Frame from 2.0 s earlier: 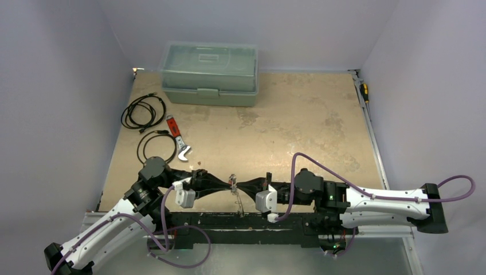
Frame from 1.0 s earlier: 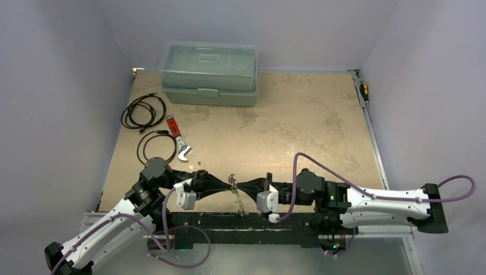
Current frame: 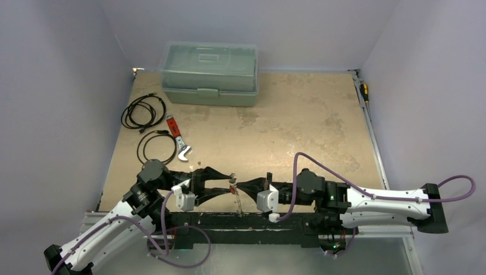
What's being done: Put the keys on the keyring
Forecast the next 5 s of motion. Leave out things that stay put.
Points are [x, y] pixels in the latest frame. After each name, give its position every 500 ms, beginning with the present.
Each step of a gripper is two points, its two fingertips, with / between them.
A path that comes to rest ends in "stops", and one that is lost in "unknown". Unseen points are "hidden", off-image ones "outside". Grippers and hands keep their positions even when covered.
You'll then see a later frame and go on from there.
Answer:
metal keyring holder with rings: [236, 194] [238, 187] [238, 182] [241, 176] [239, 178] [232, 181] [232, 181] [232, 180] [232, 180] stops
key with red tag: [232, 189] [234, 180] [236, 174] [238, 168] [235, 169] [230, 172] [229, 173] [229, 173] [228, 172] stops
robot's left gripper: [232, 179]/[231, 190] [230, 166]/[231, 180] [222, 150]/[229, 171] [223, 151]/[229, 171] [226, 157]/[229, 171] [228, 161]/[230, 171] [228, 164]/[230, 172] [229, 164]/[230, 171] [229, 167]/[229, 168] [227, 165]/[227, 166] [226, 162]/[227, 163]
robot's right gripper: [236, 185]/[236, 185] [238, 177]/[238, 177] [242, 166]/[242, 166] [243, 163]/[243, 163] [241, 163]/[241, 163] [232, 170]/[232, 170] [232, 170]/[232, 170] [232, 169]/[232, 169] [229, 168]/[229, 168] [224, 171]/[227, 160] [220, 174]/[226, 148]

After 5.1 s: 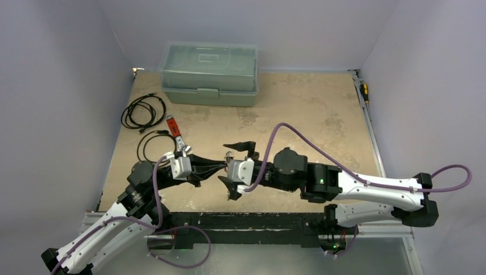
robot's right gripper: [218, 175]/[223, 146] [220, 172]/[224, 146] [222, 176]/[227, 147] [228, 174]/[230, 160] [230, 167]/[231, 160] [230, 165]/[230, 162] [230, 164]/[230, 164] [234, 161]/[234, 161] [230, 166]/[230, 166] [227, 169]/[227, 169] [227, 171]/[229, 161]

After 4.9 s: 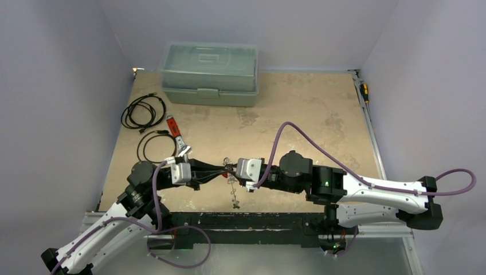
robot's right gripper: [226, 169]/[227, 165] [228, 165]/[231, 151] [225, 166]/[226, 157] [226, 168]/[226, 162] [227, 165]/[227, 160] [226, 165]/[226, 165] [229, 169]/[229, 169] stops

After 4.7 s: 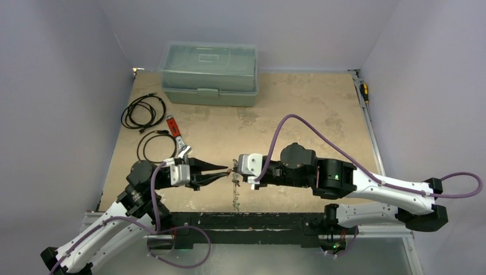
robot's right gripper: [233, 169]/[233, 169] [231, 169]/[231, 169] [226, 171]/[226, 171] [226, 170]/[226, 170] [226, 169]/[226, 168] [227, 168]/[229, 153] [227, 170]/[227, 162] [226, 169]/[226, 164] [226, 169]/[226, 165] [228, 166]/[228, 162] [227, 167]/[227, 167]

